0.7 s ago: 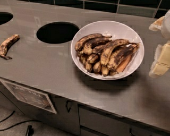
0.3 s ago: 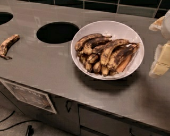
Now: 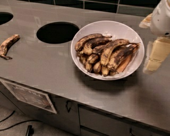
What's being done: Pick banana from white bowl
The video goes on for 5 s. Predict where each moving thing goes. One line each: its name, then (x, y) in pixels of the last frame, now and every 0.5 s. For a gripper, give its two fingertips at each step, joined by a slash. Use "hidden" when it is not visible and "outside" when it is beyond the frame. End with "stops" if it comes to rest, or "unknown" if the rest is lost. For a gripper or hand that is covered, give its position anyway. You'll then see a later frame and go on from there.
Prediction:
robot gripper: (141, 26)/(146, 72) (124, 23)/(136, 66) (118, 21)/(131, 63) (116, 21)/(130, 63) (112, 22)/(126, 63) (111, 22)/(125, 62) (111, 26)/(124, 60) (112, 30)/(123, 58) (110, 31)/(122, 58) (109, 33)/(120, 58) (109, 36)/(118, 56)

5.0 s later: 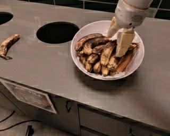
robot gripper: (109, 36)/(118, 56) (109, 35)/(119, 55) (109, 35)/(119, 54) (109, 34)/(119, 53) (109, 35)/(119, 53) (110, 36)/(119, 53) (110, 38)/(119, 53) (111, 40)/(118, 52) (112, 41)/(117, 49) stops

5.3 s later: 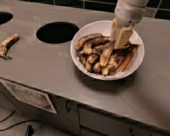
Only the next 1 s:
brown-spotted banana: (112, 49) (111, 46) (110, 42)
robot gripper: (112, 41)/(116, 49) (111, 39)/(115, 46) (110, 34)/(114, 42)

